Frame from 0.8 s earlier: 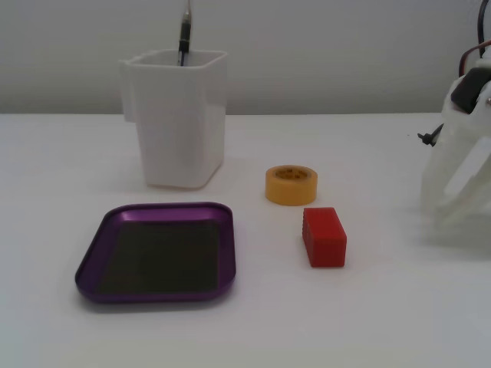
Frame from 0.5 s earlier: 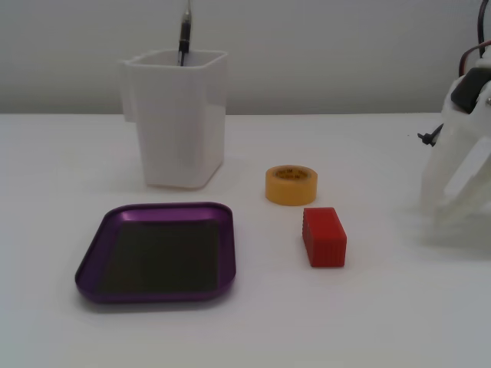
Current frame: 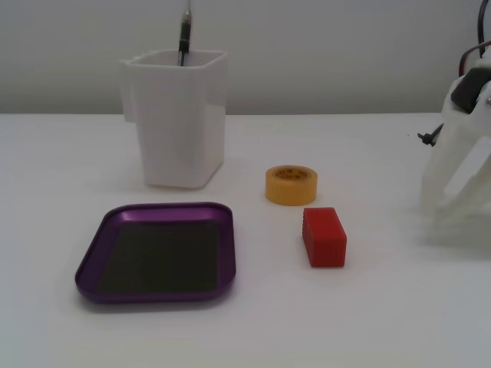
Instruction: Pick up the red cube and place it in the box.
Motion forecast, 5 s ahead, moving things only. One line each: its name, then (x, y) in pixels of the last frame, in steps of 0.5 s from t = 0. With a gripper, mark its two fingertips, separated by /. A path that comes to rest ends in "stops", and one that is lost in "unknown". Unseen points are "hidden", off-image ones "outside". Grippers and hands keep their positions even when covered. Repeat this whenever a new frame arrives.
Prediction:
red block: (325, 237) (325, 237) (325, 237) (325, 237) (326, 237) (332, 235) (342, 180) (304, 174) (232, 209) (160, 245) (171, 247)
white robot gripper: (427, 214)/(438, 224) (414, 209)/(426, 217) (387, 159)/(407, 172) (334, 177)/(381, 192) (281, 231)/(358, 243) (304, 245)/(359, 245) (315, 191)/(366, 201) (275, 184)/(325, 201) (202, 221)/(252, 237) (129, 257)/(179, 274) (140, 261)/(189, 275)

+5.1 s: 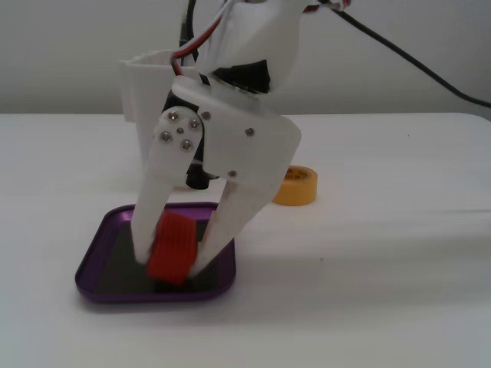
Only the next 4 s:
red block: (173, 248) (166, 256) (162, 261) stops
white robot gripper: (142, 261)/(191, 275) (131, 241)/(189, 256) (110, 148)/(179, 167) outside outside (375, 149)/(419, 176) (382, 186)/(424, 215) (405, 199)/(427, 217) (418, 207)/(428, 218)

